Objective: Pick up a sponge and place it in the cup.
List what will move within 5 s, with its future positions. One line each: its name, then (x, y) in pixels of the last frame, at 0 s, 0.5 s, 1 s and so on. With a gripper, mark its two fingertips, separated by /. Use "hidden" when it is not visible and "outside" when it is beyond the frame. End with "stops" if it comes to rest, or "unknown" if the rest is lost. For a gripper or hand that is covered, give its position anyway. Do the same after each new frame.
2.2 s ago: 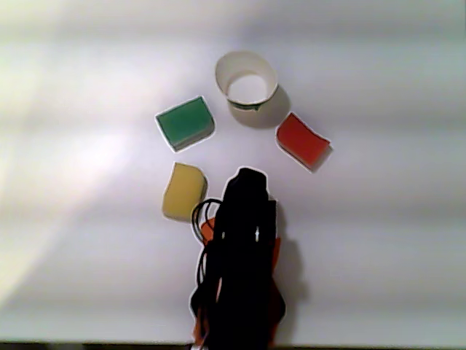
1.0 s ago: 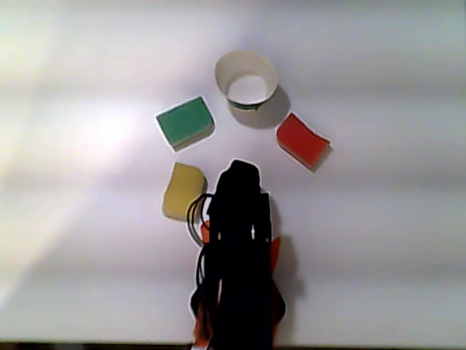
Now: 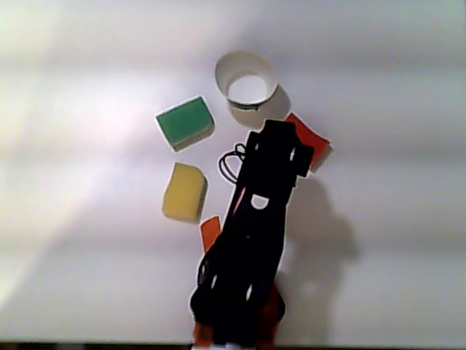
red sponge: (303, 141) hidden hidden hidden (302, 141) (301, 141) hidden hidden (262, 84) (253, 66) (245, 56)
black robot gripper: (277, 157)/(276, 163) (287, 145)/(282, 161) (297, 133)/(288, 158) (307, 120)/(293, 156) (306, 118)/(292, 152) (303, 128)/(293, 150) (302, 125)/(295, 142) (283, 100)/(278, 117) (264, 75)/(261, 93) (254, 57)/(252, 75) (246, 41)/(246, 63)

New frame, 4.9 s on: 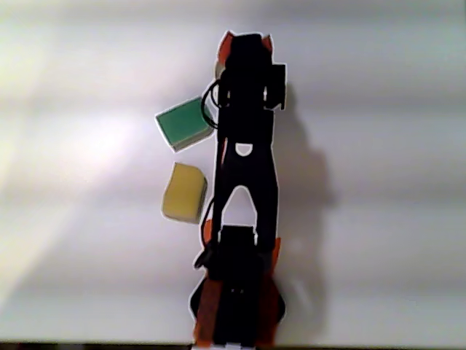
red sponge: (245, 51) (243, 71) (244, 79) stops
black robot gripper: (246, 42)/(245, 61) (249, 38)/(248, 72) (254, 48)/(252, 82) (249, 75)/(248, 95) (251, 102)/(251, 109) (253, 126)/(253, 130) (253, 150)/(253, 154) (253, 174)/(253, 178) (253, 179)/(253, 183) stops

